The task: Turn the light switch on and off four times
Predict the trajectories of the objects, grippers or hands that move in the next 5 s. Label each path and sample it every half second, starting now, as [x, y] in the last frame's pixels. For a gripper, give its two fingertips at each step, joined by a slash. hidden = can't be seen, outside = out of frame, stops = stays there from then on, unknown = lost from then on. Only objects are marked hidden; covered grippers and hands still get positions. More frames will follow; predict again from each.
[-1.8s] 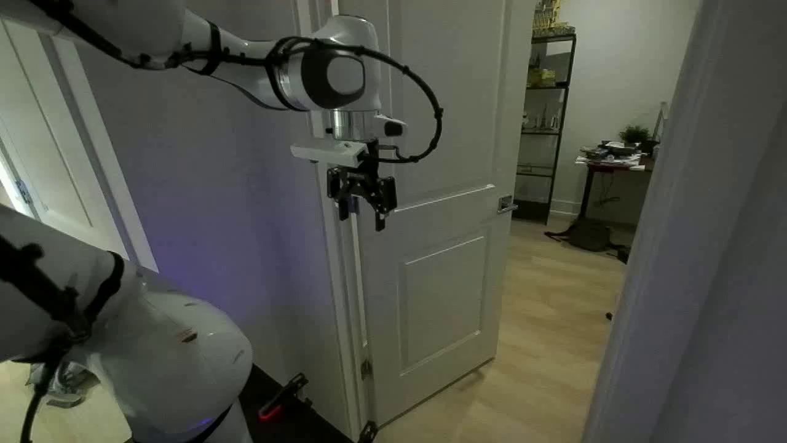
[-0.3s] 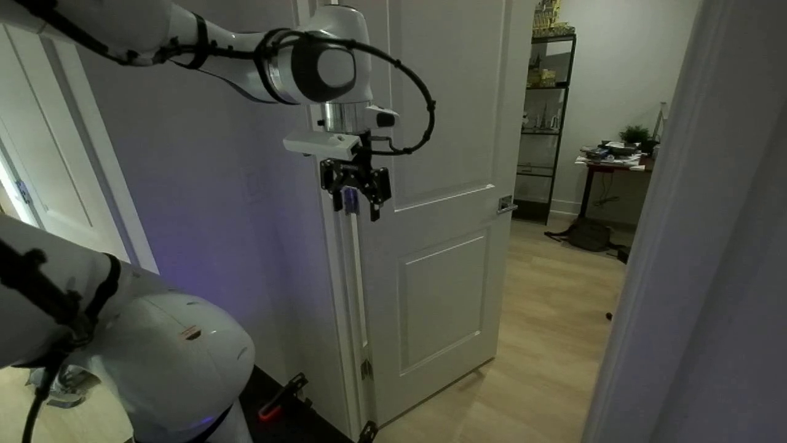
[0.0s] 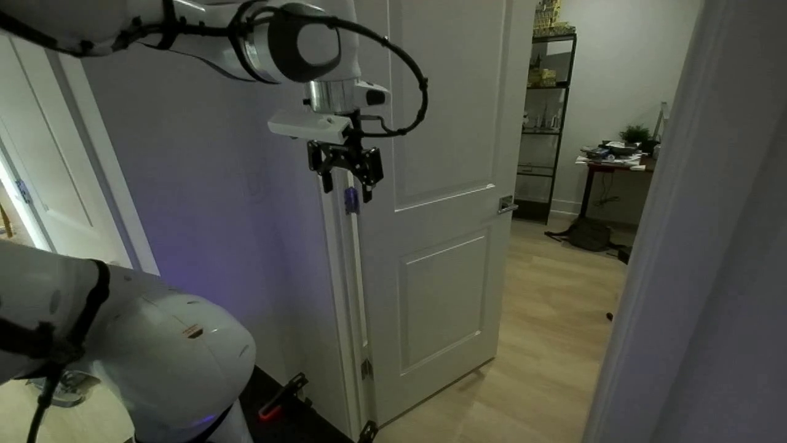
gripper: [368, 200]/[332, 192] [358, 170]/[313, 161] [358, 168]/[308, 157] [337, 181]/[289, 167] [294, 193]/[252, 182] [262, 173]/[220, 167] [250, 158]/[210, 156] [230, 164]/[213, 165] [223, 169]/[223, 169] [230, 175]/[230, 175] [249, 180]/[248, 180]

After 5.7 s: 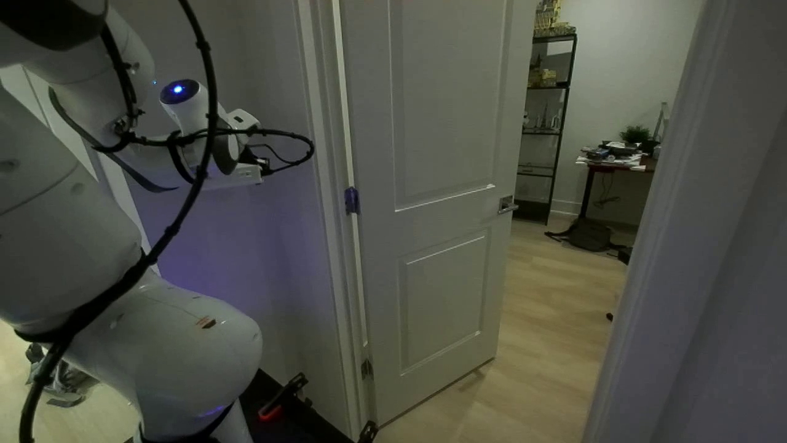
gripper: [258, 180]/[258, 180] [259, 177]/[259, 177] [257, 177]/[257, 177] [255, 176]/[255, 177] [251, 174]/[251, 174] [250, 175]/[250, 175] [253, 175]/[253, 175] [262, 189]/[262, 189] [277, 201]/[277, 201] [285, 202]/[285, 202] [285, 198]/[285, 198]

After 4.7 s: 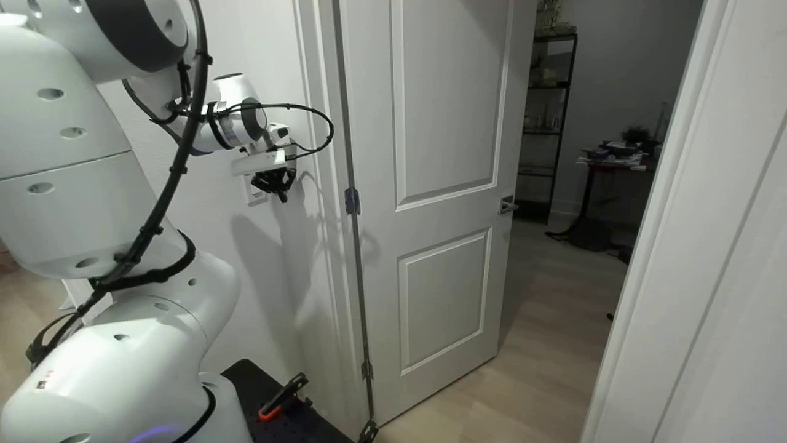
gripper: [285, 200]/[285, 200] [286, 196]/[286, 196] [267, 182]/[267, 182] [265, 172]/[264, 172] [283, 175]/[261, 171] [299, 172]/[250, 165] [301, 178]/[254, 173] [280, 175]/[260, 175] [256, 170]/[256, 170] [254, 173]/[254, 173] [259, 188]/[259, 188]

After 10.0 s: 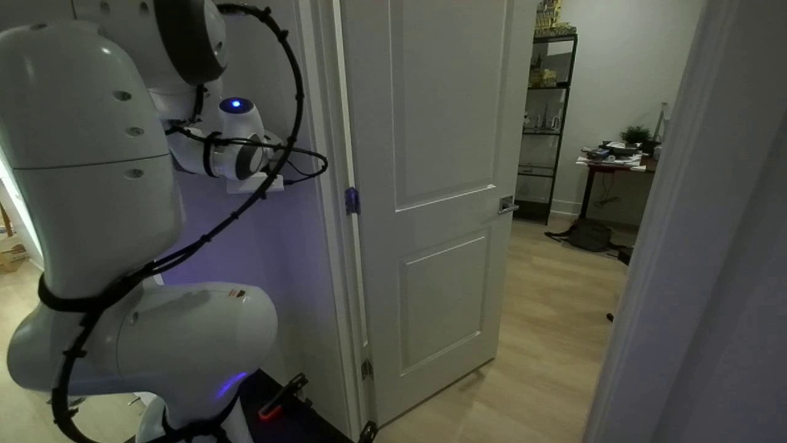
gripper: [265, 196]/[264, 196] [270, 205]/[269, 205] [271, 194]/[249, 194] [275, 187]/[238, 187] [278, 188]/[240, 188] [271, 184]/[248, 184] [258, 175]/[257, 175] [250, 174]/[250, 174] [247, 179]/[246, 179] [251, 179]/[250, 179] [255, 181]/[255, 181]

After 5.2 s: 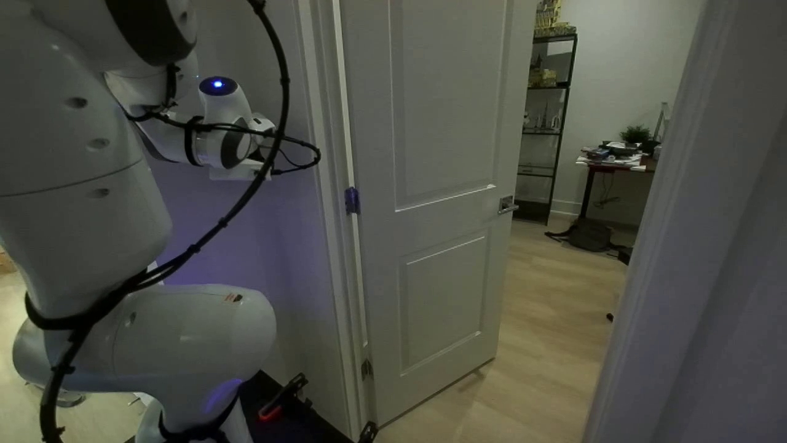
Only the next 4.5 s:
gripper: [257, 181]/[256, 181] [260, 178]/[260, 178] [261, 175]/[260, 175] [260, 173]/[260, 173] [260, 178]/[260, 178] [260, 179]/[259, 179] [263, 189]/[262, 189] [288, 193]/[269, 191] [278, 179]/[241, 177] [283, 179]/[243, 176]

